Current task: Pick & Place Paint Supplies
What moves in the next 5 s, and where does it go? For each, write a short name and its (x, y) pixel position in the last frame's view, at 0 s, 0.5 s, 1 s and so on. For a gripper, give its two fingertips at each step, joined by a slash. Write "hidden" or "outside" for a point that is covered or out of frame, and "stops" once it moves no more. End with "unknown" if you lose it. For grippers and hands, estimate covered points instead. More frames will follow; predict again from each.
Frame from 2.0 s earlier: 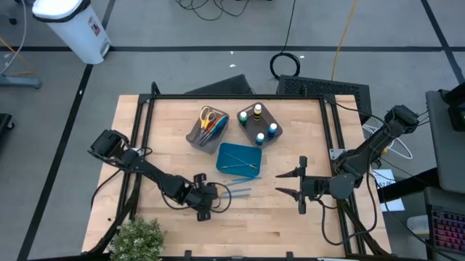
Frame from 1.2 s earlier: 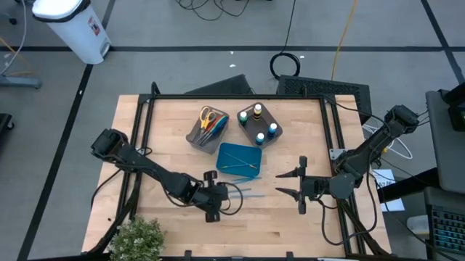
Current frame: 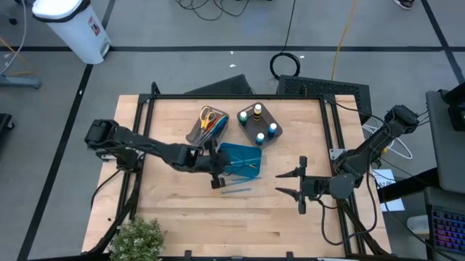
robot's left gripper: (228, 163)/(228, 163) (226, 164)/(226, 164) (226, 164)/(226, 164) (224, 164)/(224, 164) (224, 163)/(224, 163) (224, 163)/(224, 163) (224, 163)/(224, 163) (224, 163)/(224, 164) (224, 163)/(224, 164) (225, 162)/(226, 165) (230, 169)/(232, 175)

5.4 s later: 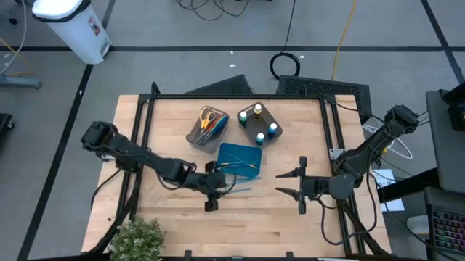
light blue paintbrush: (233, 191) (233, 191) (233, 191) (233, 191) (230, 191) (236, 190) (244, 188) (247, 179) (241, 163) (243, 159) (242, 159)
robot's left gripper: (228, 186)/(228, 193) (214, 188)/(215, 195) (215, 192)/(216, 199) (212, 194)/(212, 194) (213, 195)/(213, 195) (216, 193)/(216, 193) (227, 192)/(227, 192) (232, 179)/(232, 179) (230, 165)/(230, 165) (227, 163)/(227, 163) (226, 163)/(226, 163)

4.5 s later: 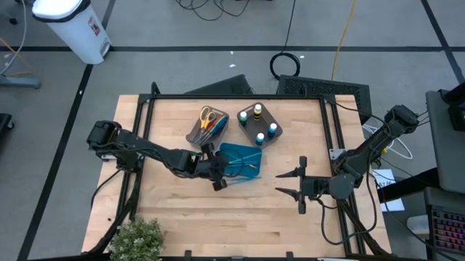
robot's left gripper: (227, 163)/(227, 163) (226, 163)/(226, 163) (226, 163)/(227, 164) (226, 164)/(227, 164) (226, 164)/(227, 164) (226, 164)/(227, 164) (226, 164)/(227, 164) (226, 164)/(227, 164) (226, 163)/(227, 166) (229, 176)/(230, 181) (227, 188)/(228, 193)

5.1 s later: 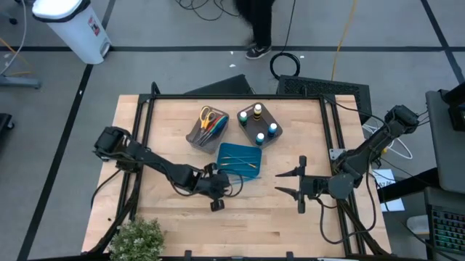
light blue paintbrush: (239, 182) (239, 182) (239, 182) (238, 184) (237, 188) (238, 191) (239, 191) (240, 191) (242, 190) (243, 186) (242, 174)
robot's left gripper: (227, 186)/(228, 191) (220, 182)/(222, 191) (220, 185)/(221, 194) (220, 190)/(220, 195) (220, 193)/(220, 194) (220, 193)/(220, 193) (222, 194)/(222, 194) (225, 194)/(225, 194) (227, 192)/(227, 192) (228, 188)/(228, 189) (229, 177)/(229, 177)

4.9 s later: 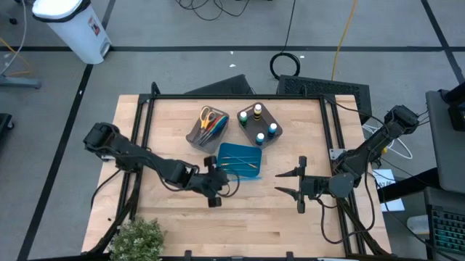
light blue paintbrush: (243, 179) (242, 161) stops
robot's left gripper: (229, 181)/(229, 181) (230, 165)/(230, 166) (230, 160)/(230, 160) (230, 163)/(230, 163) (228, 163)/(229, 164) (228, 163)/(229, 165) (230, 168)/(232, 176) (235, 184)/(235, 193) (231, 185)/(231, 194) (230, 181)/(230, 190) (226, 178)/(227, 186)

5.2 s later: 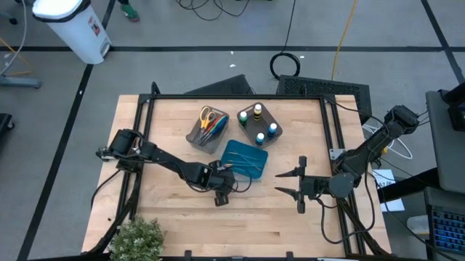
light blue paintbrush: (245, 181) (245, 183) (245, 184) (244, 186) (244, 184) (244, 173) (247, 162) (248, 158) stops
robot's left gripper: (225, 182)/(226, 190) (225, 187)/(226, 190) (225, 190)/(225, 190) (225, 189)/(225, 189) (228, 186)/(228, 186) (231, 176)/(231, 176) (233, 162)/(233, 162) (232, 160)/(232, 160) (230, 158)/(230, 158) (230, 160)/(230, 160) (229, 158)/(231, 162)

